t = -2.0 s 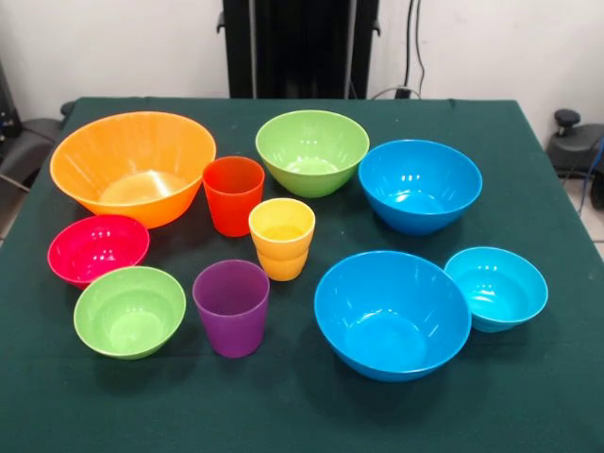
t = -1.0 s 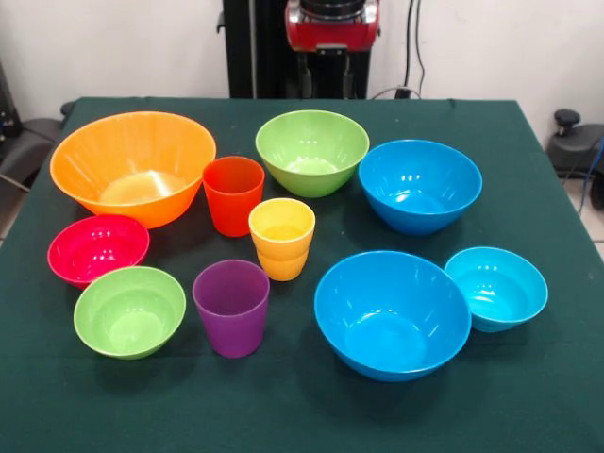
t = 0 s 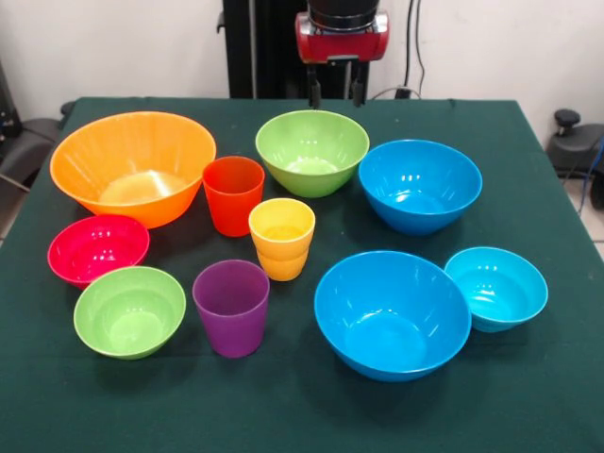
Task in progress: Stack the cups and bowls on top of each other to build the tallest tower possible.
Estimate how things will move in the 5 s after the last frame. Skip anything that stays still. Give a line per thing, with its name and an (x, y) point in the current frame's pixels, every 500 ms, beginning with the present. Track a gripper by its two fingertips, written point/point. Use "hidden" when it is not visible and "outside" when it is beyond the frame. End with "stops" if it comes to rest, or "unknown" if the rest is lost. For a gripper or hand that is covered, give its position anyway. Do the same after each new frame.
gripper: (358, 107)/(326, 108) (358, 102)/(325, 103) (362, 98)/(330, 100) (367, 101)/(336, 103) (375, 109)/(344, 111) (376, 111)/(346, 114) (379, 112)/(349, 115) (387, 111)/(358, 114) (387, 110)/(357, 114) (384, 109)/(354, 112) (375, 109)/(345, 112)

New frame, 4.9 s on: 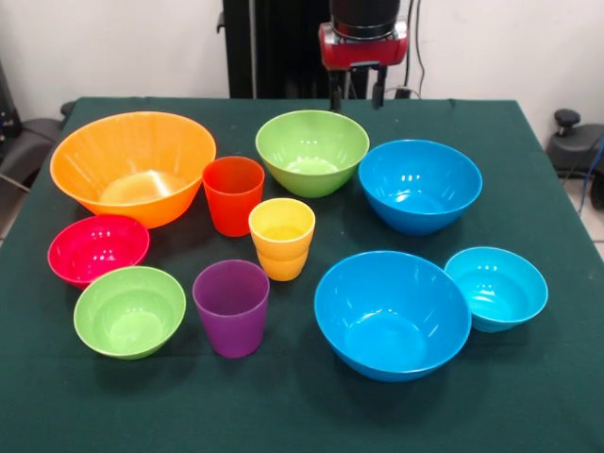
gripper: (378, 109)/(348, 112) (364, 113)/(334, 116) (354, 118)/(323, 120) (361, 120)/(330, 123) (365, 120)/(334, 123) (365, 120)/(333, 123) (366, 120)/(334, 123) (366, 120)/(334, 123) (366, 120)/(334, 123) (372, 117)/(340, 121) (397, 103)/(365, 107)

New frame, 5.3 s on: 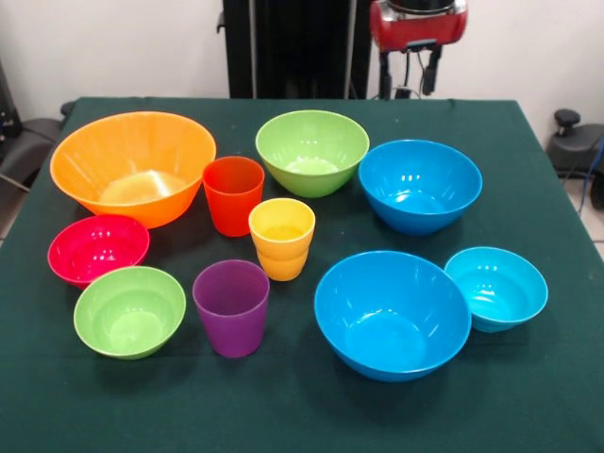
medium blue bowl: (420, 186) (420, 186) (420, 186) (420, 186) (420, 186) (420, 186) (420, 186) (421, 185) (429, 176) (436, 171) (429, 182)
gripper: (425, 95)/(394, 100) (431, 98)/(401, 101) (420, 101)/(392, 101) (431, 97)/(403, 95) (436, 108)/(408, 104) (441, 126)/(413, 123) (466, 132)/(437, 129) (492, 144)/(462, 141) (479, 165)/(451, 162) (472, 172)/(445, 169) (490, 164)/(460, 161)

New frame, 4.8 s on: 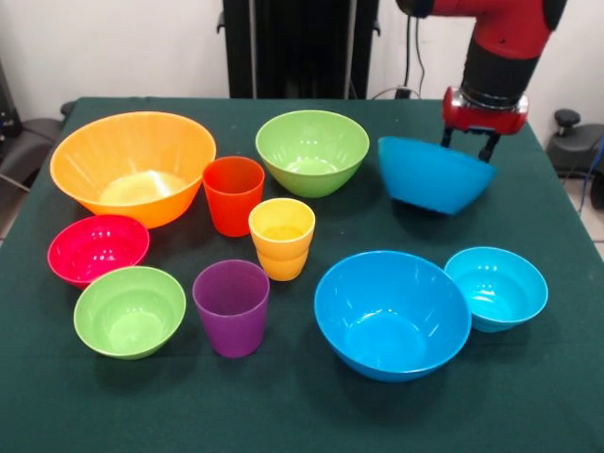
medium blue bowl: (434, 175) (425, 190) (425, 190) (424, 190) (424, 189) (424, 189) (424, 189) (426, 187) (411, 181) (406, 179) (414, 174)
medium green bowl: (312, 153) (312, 153) (312, 153) (312, 153) (312, 153) (312, 153) (312, 153) (310, 152) (301, 147) stops
gripper: (481, 170)/(452, 167) (503, 150)/(472, 147) (499, 153)/(467, 149) (482, 161)/(452, 158) (491, 166)/(461, 163) (501, 170)/(470, 167) (487, 188)/(457, 185) (470, 193)/(448, 190) (457, 194)/(454, 194) (457, 192)/(455, 192) (467, 183)/(467, 183)

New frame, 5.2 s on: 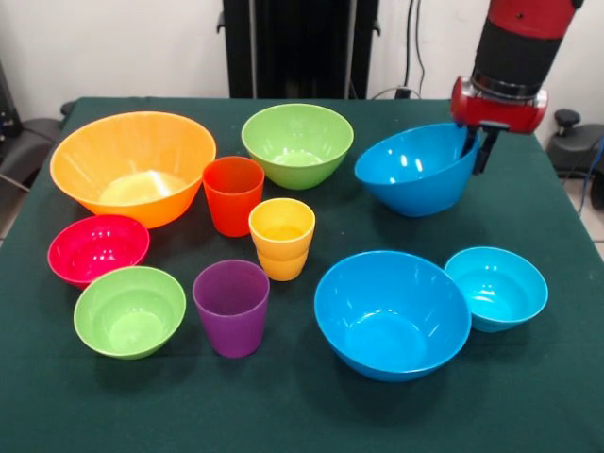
medium blue bowl: (418, 170) (428, 150) (428, 125) (414, 102) (395, 90) (375, 87) (357, 87) (342, 86) (326, 86) (314, 87) (307, 89)
gripper: (473, 175)/(473, 175) (486, 153)/(486, 153) (486, 129)/(486, 129) (474, 102)/(474, 102) (456, 88)/(456, 88) (435, 89)/(435, 89) (414, 89)/(414, 89) (398, 87)/(398, 87) (384, 85)/(384, 85) (369, 85)/(369, 85) (364, 86)/(364, 86)

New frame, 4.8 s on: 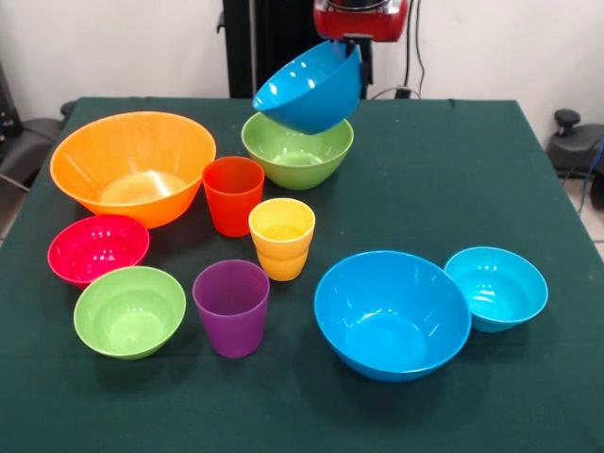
medium blue bowl: (310, 88) (304, 91) (283, 92) (302, 130) stops
gripper: (365, 86)/(365, 86) (360, 87)/(360, 87) (341, 89)/(331, 88) (350, 89)/(319, 88) (357, 84)/(326, 83) (383, 88)/(352, 89) (413, 107)/(382, 109) (416, 118)/(387, 120) (415, 118)/(385, 120) (395, 114)/(364, 116) (377, 106)/(344, 107)

